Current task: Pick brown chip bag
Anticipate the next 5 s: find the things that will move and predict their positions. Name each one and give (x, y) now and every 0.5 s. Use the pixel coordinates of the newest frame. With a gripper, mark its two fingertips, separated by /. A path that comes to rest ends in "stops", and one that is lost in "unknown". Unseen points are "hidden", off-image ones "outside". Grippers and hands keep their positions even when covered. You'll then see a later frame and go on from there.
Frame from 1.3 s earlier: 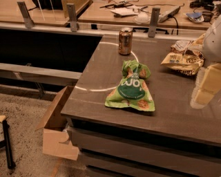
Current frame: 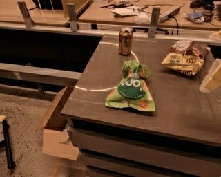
brown chip bag: (186, 58) (186, 58) (186, 58) (186, 58) (186, 58) (186, 58) (186, 58) (185, 57) (182, 56) (179, 55) (173, 52)
robot gripper: (204, 90)/(211, 37) (205, 79)/(216, 44) (206, 68)/(220, 52) (192, 64)/(210, 56) (188, 61)/(203, 56) (178, 66)/(193, 57) (172, 68)/(185, 57) (168, 68)/(181, 58) (170, 65)/(179, 58) (173, 60)/(178, 57) (170, 54)/(173, 51)

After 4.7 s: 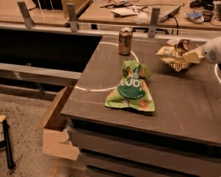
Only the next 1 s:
brown chip bag: (178, 55) (172, 51) (170, 48)
robot gripper: (173, 58)/(177, 55) (170, 51)/(173, 48) (169, 43)/(171, 40)

